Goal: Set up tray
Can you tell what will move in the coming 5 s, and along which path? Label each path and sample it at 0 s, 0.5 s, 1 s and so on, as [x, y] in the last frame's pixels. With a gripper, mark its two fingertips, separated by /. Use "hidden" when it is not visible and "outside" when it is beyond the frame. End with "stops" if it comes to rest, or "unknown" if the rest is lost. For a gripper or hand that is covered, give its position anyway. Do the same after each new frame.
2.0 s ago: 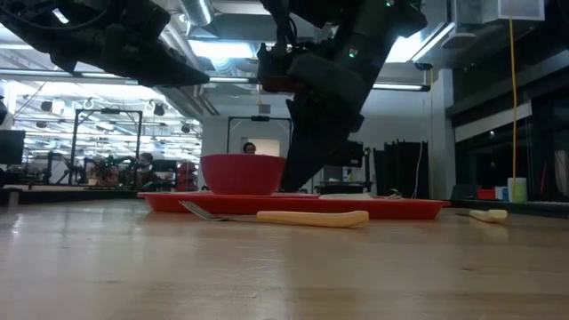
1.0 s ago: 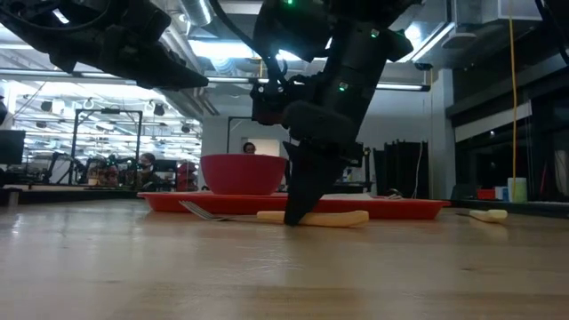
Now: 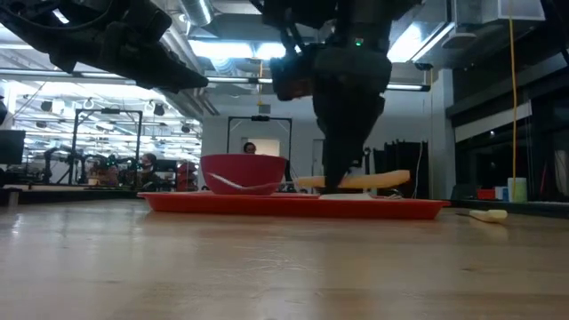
fork with orange handle: [320, 182] [328, 150] [338, 130] [338, 128] [340, 126] [344, 123] [343, 129] [351, 153] [358, 172] [356, 183] [355, 193]
robot's right gripper: [329, 183]/[329, 184] [331, 133]/[330, 134] [337, 132]/[337, 133] [339, 131]/[339, 132] [337, 128]/[340, 129] [340, 118]/[345, 120] [334, 122]/[340, 123] [340, 147]/[347, 148] [352, 178]/[358, 179] [350, 183]/[356, 183] [347, 192]/[354, 193]

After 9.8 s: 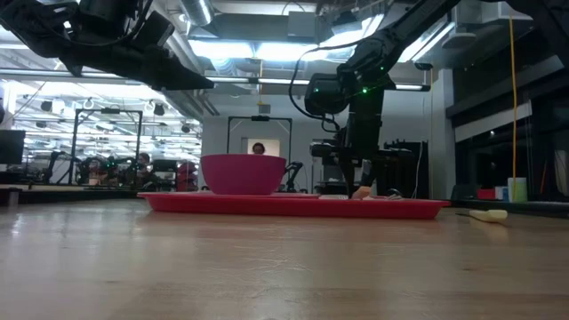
robot's right gripper: [350, 194]/[359, 194] [350, 194]/[359, 194] [345, 193]/[363, 194] [348, 175]/[365, 174] [365, 138]/[380, 134] [404, 132]/[422, 137] [464, 108]/[487, 117] outside outside outside outside

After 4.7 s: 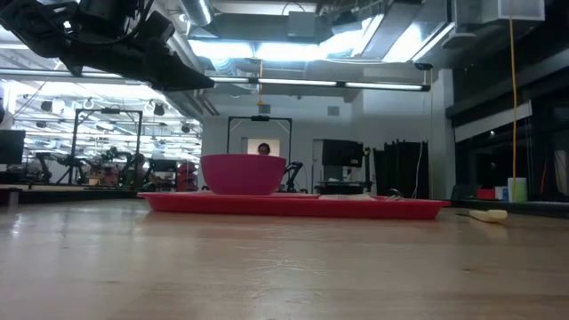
spoon with teal handle: hidden hidden hidden hidden hidden [560, 220] [547, 174] [517, 152] [455, 143] [380, 130] [353, 122]
robot's right gripper: outside outside outside outside outside outside outside [506, 150]/[511, 152] [449, 142]/[453, 145] [367, 126]/[371, 129] [346, 119]/[350, 122]

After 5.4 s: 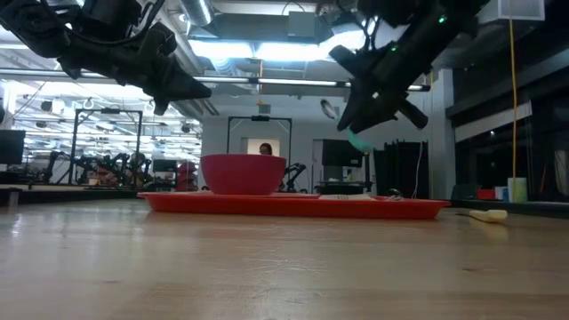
spoon with teal handle: [347, 129] [340, 148] [334, 159] [331, 169] [334, 183] [333, 188] [333, 190] [334, 193] stops
robot's right gripper: [339, 126]/[344, 129] [335, 140]/[341, 144] [329, 155]/[335, 157] [324, 170]/[330, 172] [330, 180]/[336, 181] [328, 185]/[335, 186] [329, 186]/[336, 187] [329, 194]/[335, 195] stops

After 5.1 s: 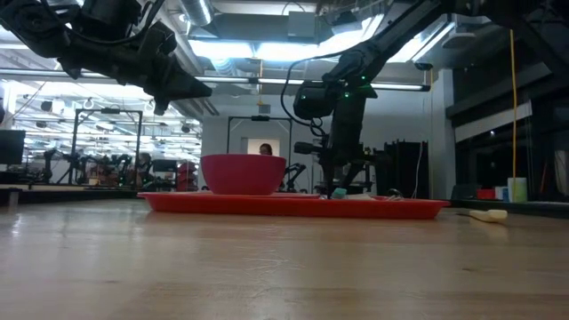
robot's left gripper: [210, 93]/[210, 92] [210, 93]/[210, 93] [210, 93]/[210, 93] [210, 93]/[210, 93] [210, 93]/[210, 92] [210, 93]/[210, 92] [210, 93]/[210, 92] [210, 92]/[210, 92] [205, 78]/[205, 78] [190, 85]/[189, 85] [181, 89]/[180, 89]
robot's right gripper: [329, 194]/[338, 196] [326, 194]/[340, 196] [327, 182]/[342, 184] [331, 137]/[344, 136] [380, 123]/[396, 125] [421, 131]/[439, 134] [444, 136]/[465, 137] [475, 188]/[500, 187] [465, 189]/[488, 189] [458, 190]/[482, 191] [458, 190]/[483, 191]

